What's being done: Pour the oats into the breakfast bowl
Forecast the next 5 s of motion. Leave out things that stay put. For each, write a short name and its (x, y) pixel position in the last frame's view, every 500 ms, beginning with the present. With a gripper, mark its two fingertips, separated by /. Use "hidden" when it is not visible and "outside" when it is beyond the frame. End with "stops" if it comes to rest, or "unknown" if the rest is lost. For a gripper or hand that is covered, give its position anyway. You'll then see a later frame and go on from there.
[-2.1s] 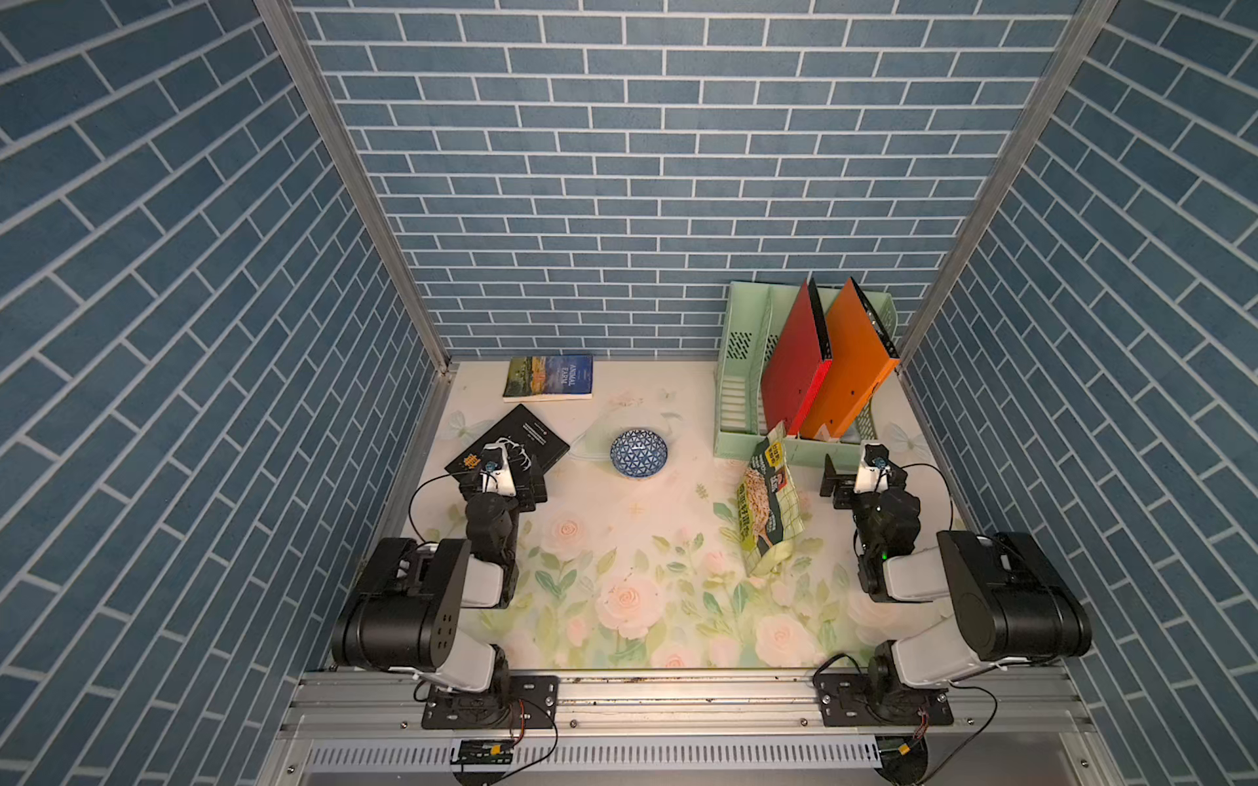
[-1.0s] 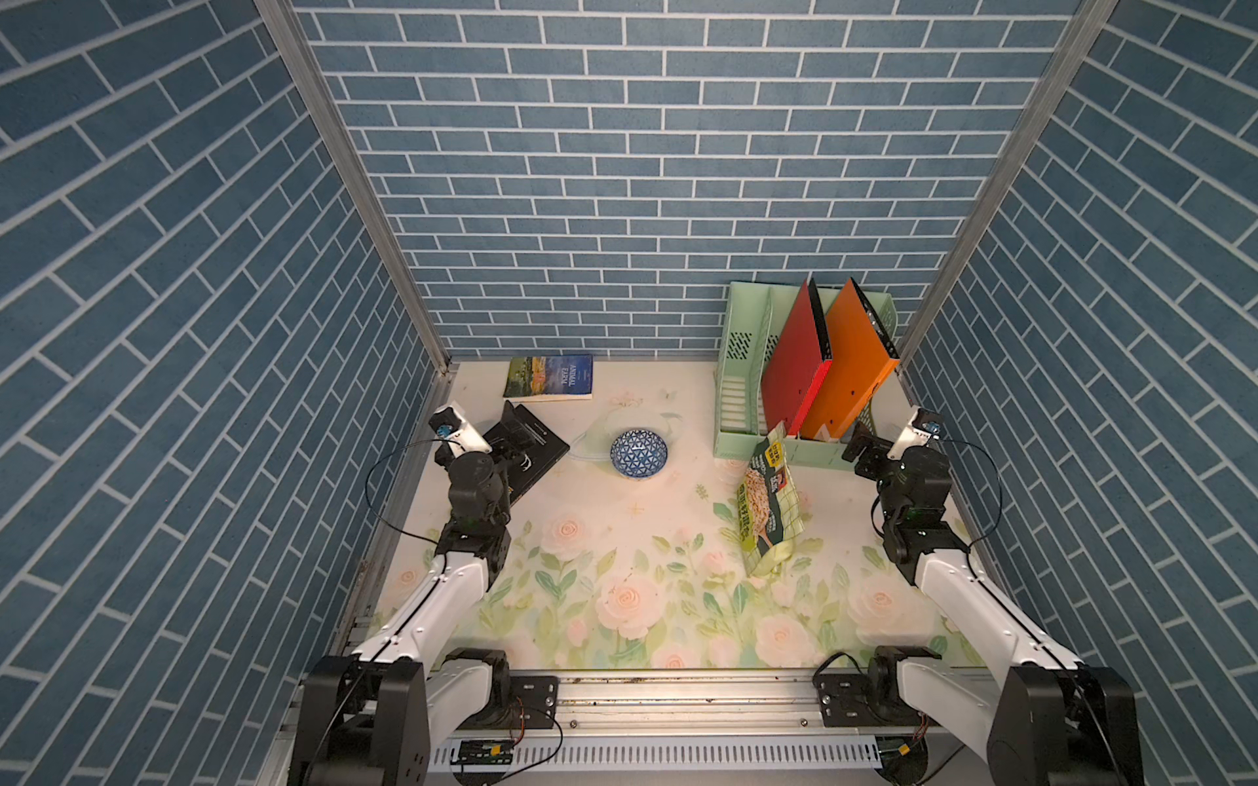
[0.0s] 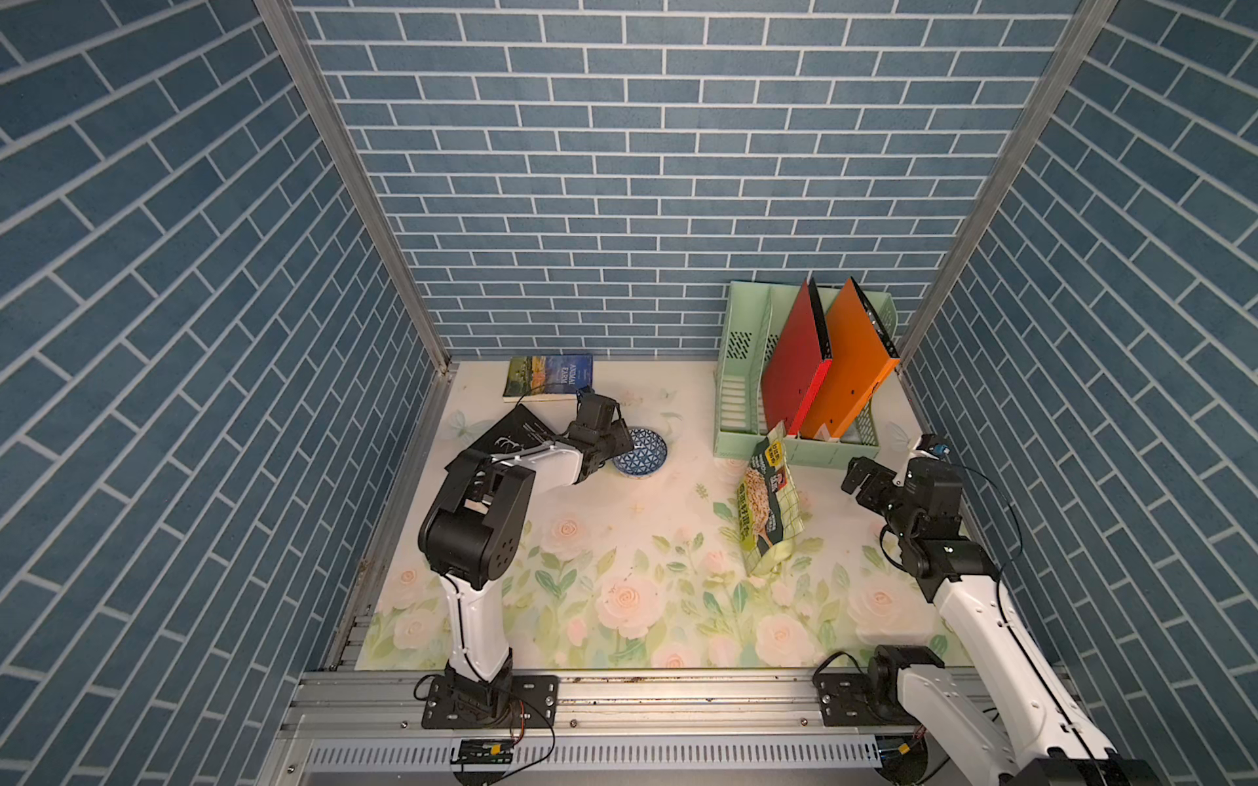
blue patterned bowl: (639, 452) (640, 452) (641, 466) (654, 525) (669, 558) stops
left gripper: (623, 430)/(629, 452) (620, 443)/(626, 457) (620, 463)/(627, 475) (629, 523)/(636, 534) (645, 553)/(652, 565) (655, 529)/(660, 552) (658, 493)/(661, 526) (680, 477)/(679, 513) (715, 460)/(710, 497) (755, 459)/(743, 494) (772, 467)/(760, 496)
right gripper: (843, 487)/(855, 460) (839, 489)/(850, 462) (834, 489)/(843, 461) (828, 488)/(830, 459) (817, 494)/(812, 461) (800, 500)/(790, 465) (780, 513)/(771, 481) (781, 511)/(771, 475) (788, 503)/(774, 460) (820, 503)/(810, 465) (808, 507)/(791, 472)

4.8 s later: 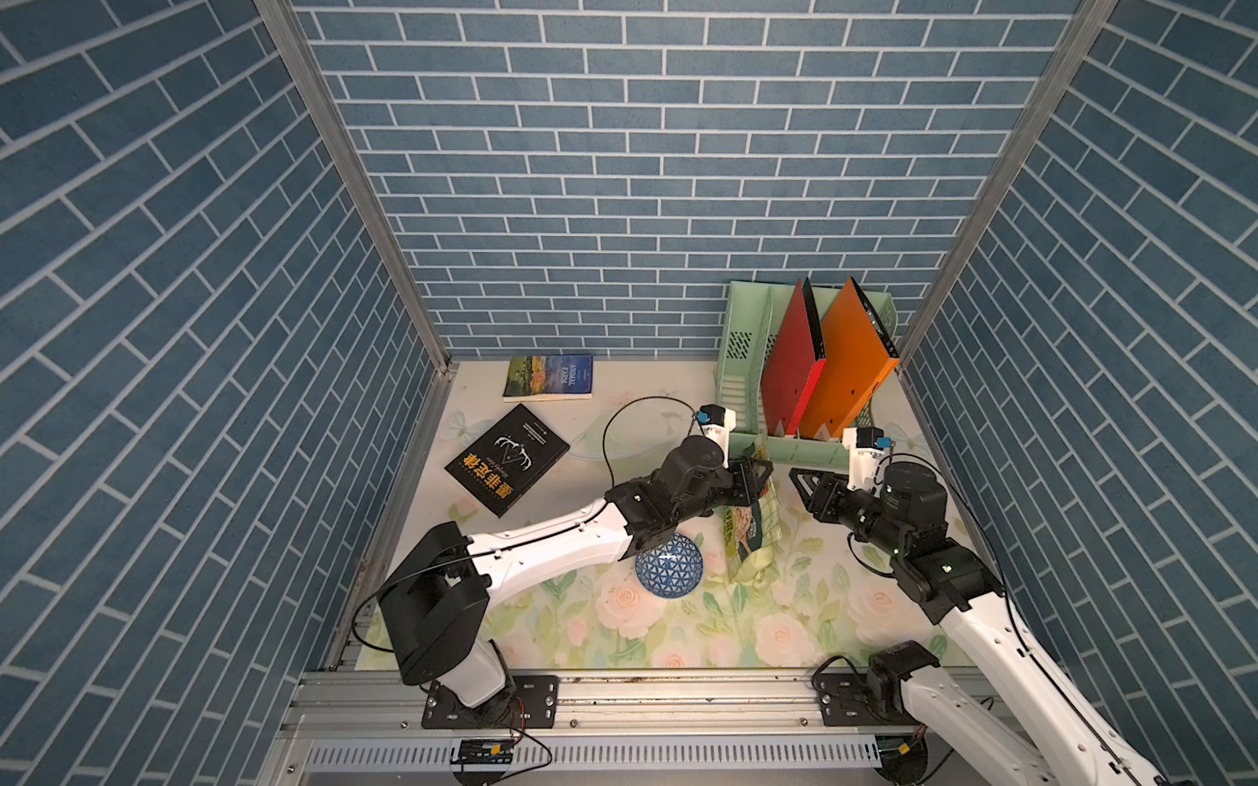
right gripper: (808, 507)/(790, 472) (808, 507)/(792, 472) (803, 507)/(785, 473) (796, 506)/(775, 473) (792, 504)/(773, 470) (796, 500)/(778, 466) (786, 492)/(768, 461) stops

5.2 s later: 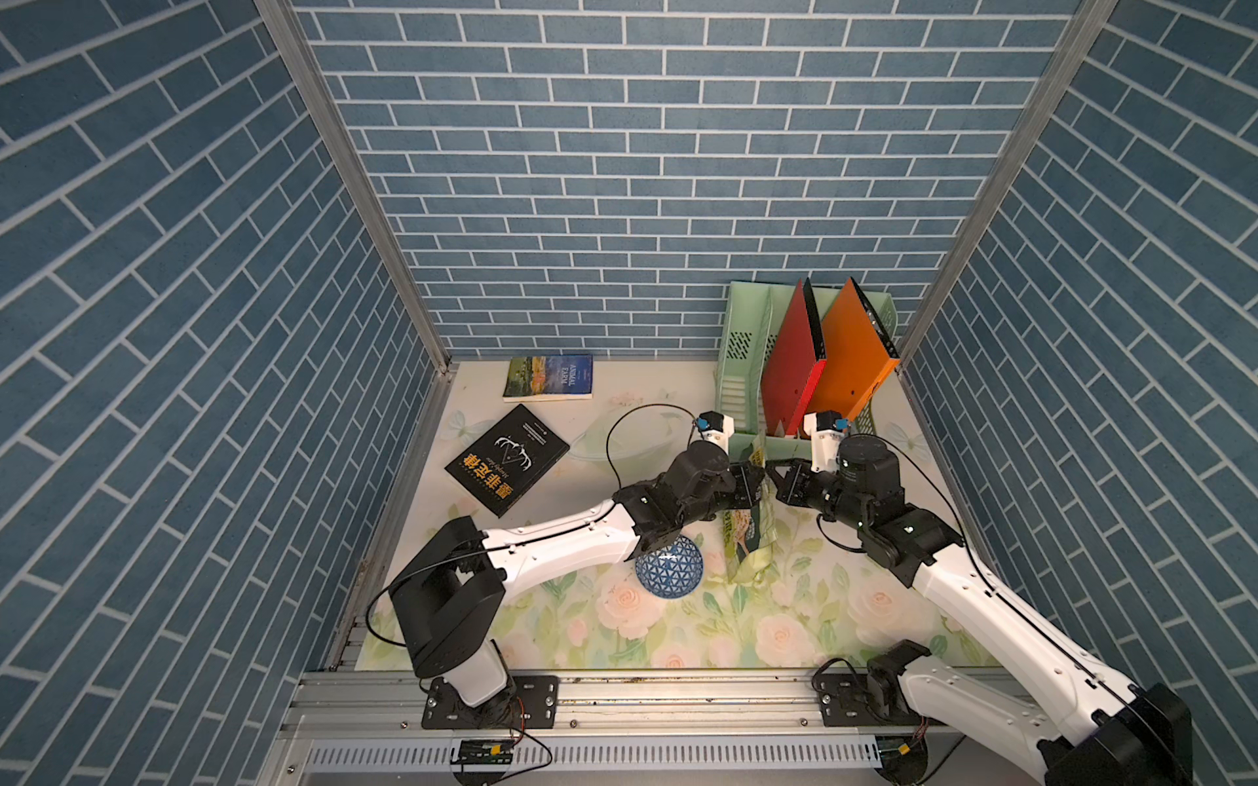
green bag of oats: (749, 515) (749, 515) (750, 514) (751, 514) (753, 513) (754, 512) (755, 511) (756, 510) (760, 508) (763, 492) (765, 493)
left gripper: (765, 472)/(757, 493) (765, 472)/(757, 493) (766, 469)/(758, 491) (769, 464)/(761, 488) (772, 459)/(764, 484) (770, 459)/(764, 479) (767, 463)/(763, 475) (765, 464)/(763, 474) (761, 465)/(759, 475) (764, 447)/(762, 457) (768, 441)/(766, 451)
right gripper: (780, 493)/(765, 464) (778, 493)/(762, 465) (778, 494)/(762, 466) (780, 495)/(765, 466) (782, 497)/(768, 466) (782, 496)/(768, 466) (782, 494)/(767, 468) (786, 491)/(778, 471) (799, 490)/(797, 473) (802, 472)/(801, 457) (791, 464)/(789, 450)

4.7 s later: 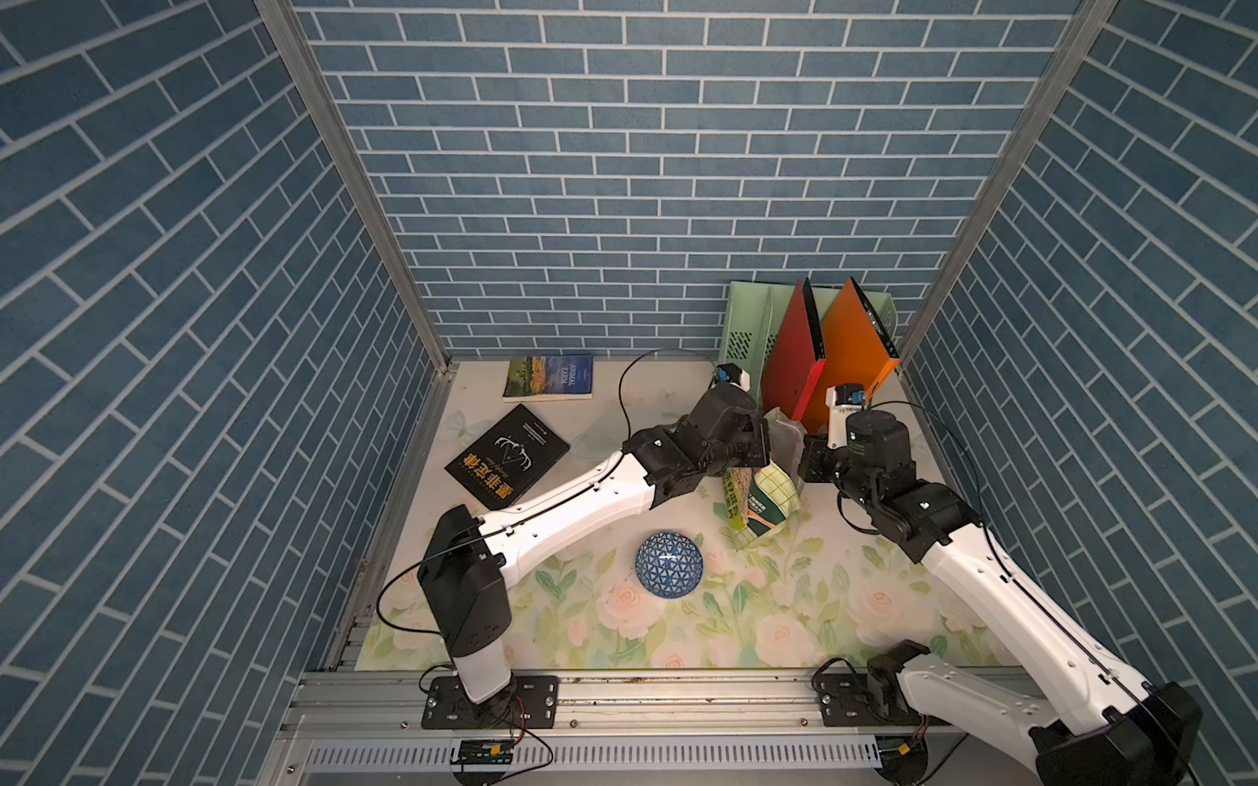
right gripper: (802, 462)/(802, 448) (784, 466)/(780, 452) (787, 466)/(784, 450) (790, 467)/(788, 449) (787, 476)/(782, 449) (777, 517)/(766, 477) (770, 571)/(760, 528) (763, 581)/(757, 541) (753, 575)/(748, 538) stops

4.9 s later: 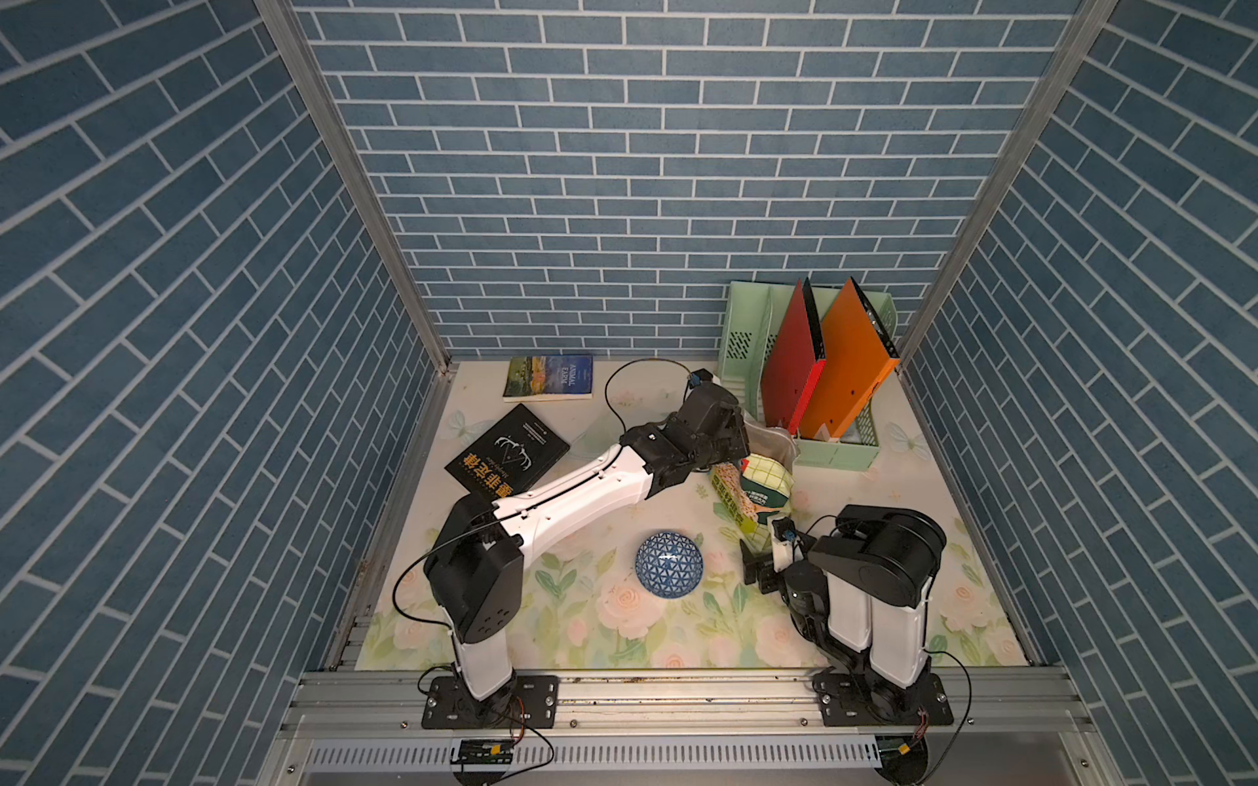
green bag of oats: (755, 483) (755, 482) (753, 479) (747, 470) (738, 458) (725, 441) (722, 439) (737, 473) (743, 496) (748, 514) (753, 519)
left gripper: (747, 436)/(745, 446) (747, 433)/(746, 445) (743, 426)/(743, 442) (726, 406)/(722, 432) (702, 391)/(697, 428) (665, 398)/(662, 442) (660, 404)/(654, 453) (662, 446)/(649, 490) (663, 471)/(648, 512) (666, 489)/(648, 528) (672, 507)/(655, 544)
right gripper: (747, 574)/(741, 540) (745, 552)/(757, 526) (743, 533)/(770, 513) (742, 524)/(769, 505) (741, 513)/(769, 495) (744, 497)/(769, 474) (753, 492)/(777, 465) (771, 513)/(790, 482) (780, 525)/(796, 493) (787, 533)/(800, 501) (788, 536)/(800, 503)

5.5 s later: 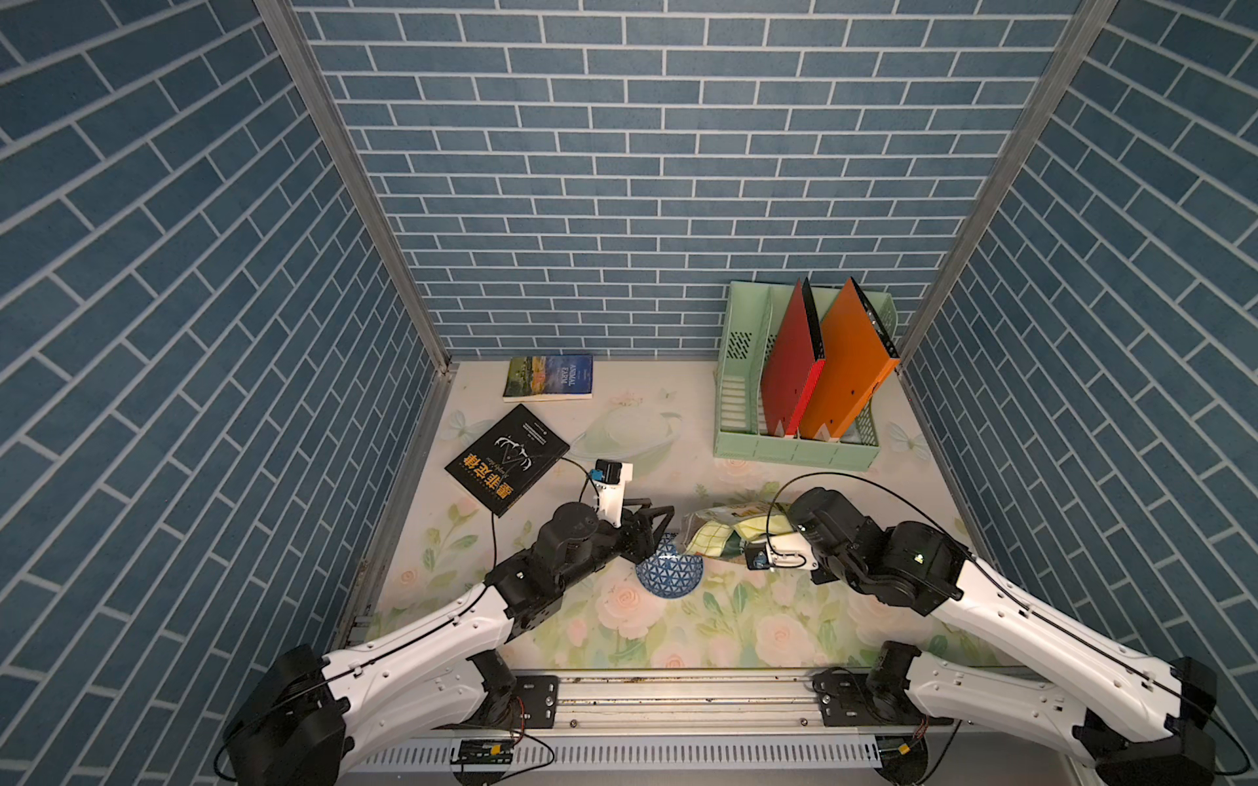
left gripper: (674, 509)/(653, 550) (677, 516)/(653, 558) (678, 523)/(652, 565) (677, 528)/(651, 571) (677, 533)/(649, 578) (675, 536)/(647, 582) (671, 536)/(643, 584) (664, 531)/(638, 582) stops

